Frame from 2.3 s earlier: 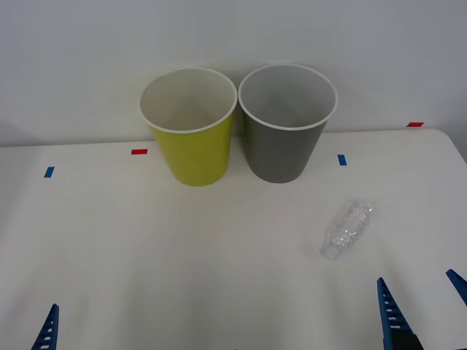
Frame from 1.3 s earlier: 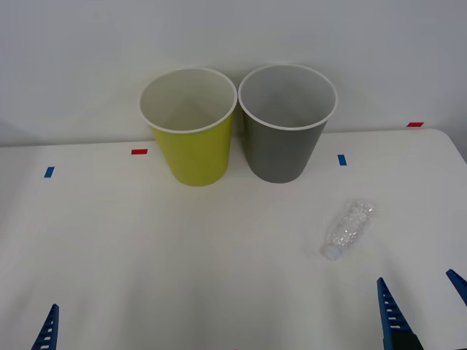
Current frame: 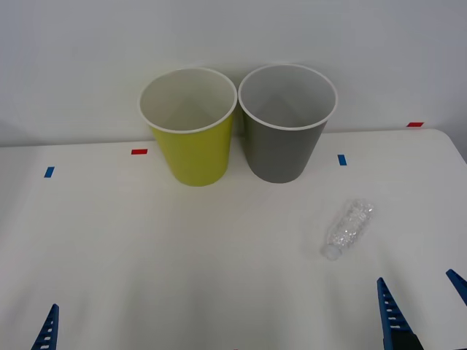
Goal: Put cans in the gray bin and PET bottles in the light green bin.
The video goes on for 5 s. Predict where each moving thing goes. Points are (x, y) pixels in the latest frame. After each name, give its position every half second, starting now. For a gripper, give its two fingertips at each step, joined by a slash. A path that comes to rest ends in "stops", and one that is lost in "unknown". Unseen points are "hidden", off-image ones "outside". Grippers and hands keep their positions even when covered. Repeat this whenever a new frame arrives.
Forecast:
robot's right gripper: (384, 283)/(448, 275) (384, 283)/(448, 275) (388, 288)/(451, 282) (412, 282)/outside (396, 257)/(451, 264) (382, 228)/(431, 235) (390, 211)/(432, 228) (389, 203)/(429, 227) (380, 205)/(417, 234) (368, 205)/(403, 240) (354, 203)/(387, 236)

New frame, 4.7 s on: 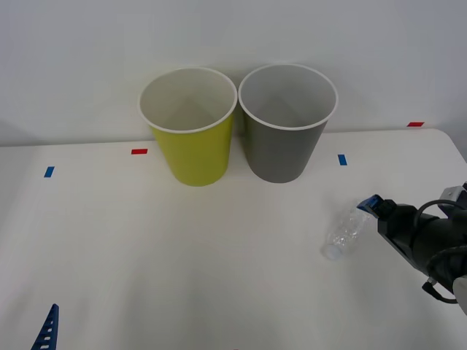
clear plastic bottle: (350, 228) (350, 228) (350, 228) (350, 228) (350, 228) (350, 228) (350, 229) (352, 230) (356, 229) (367, 219) (378, 210)
robot's right gripper: (360, 206)/(394, 240) (352, 202)/(384, 236) (351, 197)/(382, 232) (343, 200)/(376, 233) (342, 201)/(376, 231) (334, 206)/(369, 234) (344, 216)/(365, 229) (351, 222)/(354, 224) (353, 219)/(355, 220) (356, 209)/(359, 209) (367, 192)/(370, 192)

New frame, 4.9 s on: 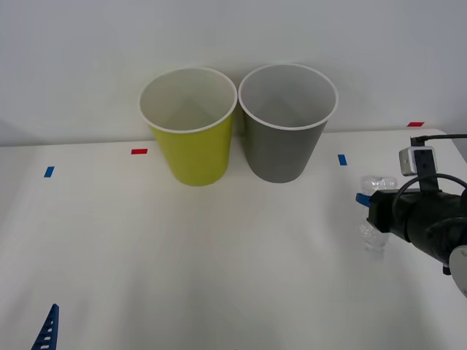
clear plastic bottle: (377, 211) (383, 197) (364, 155) (328, 112) (276, 53) (242, 33) (211, 21) (193, 14) (189, 17) (186, 20) (187, 44)
robot's right gripper: (366, 194)/(369, 194) (372, 179)/(376, 178) (353, 134)/(357, 133) (318, 90)/(322, 89) (263, 26)/(268, 25) (224, 6)/(229, 5) outside outside outside outside (161, 2)/outside

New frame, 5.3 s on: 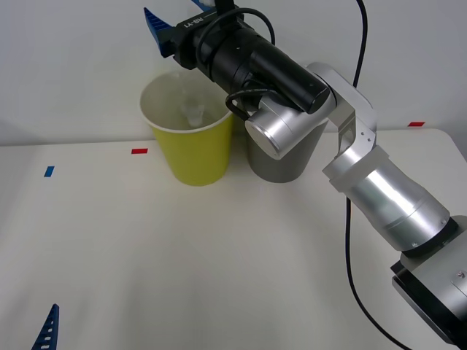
clear plastic bottle: (188, 85) (187, 112) (187, 133) stops
robot's right gripper: (145, 8)/outside (137, 12)/outside (158, 3)/outside (239, 33)/(298, 13) (291, 57)/(355, 41) (339, 85)/(404, 74) (351, 134)/(414, 121) (363, 192)/(422, 179) (355, 203)/(413, 188) (364, 226)/(423, 215) (371, 268)/(431, 258)

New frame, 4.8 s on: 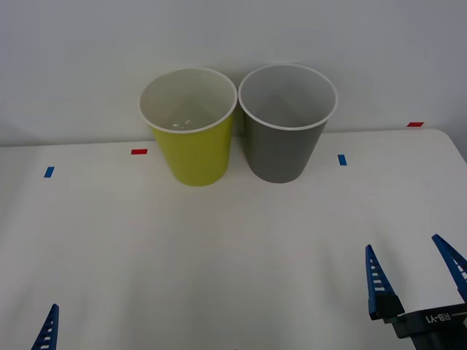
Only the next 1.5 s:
robot's right gripper: (371, 249)/(432, 240) (369, 282)/(429, 273) stops

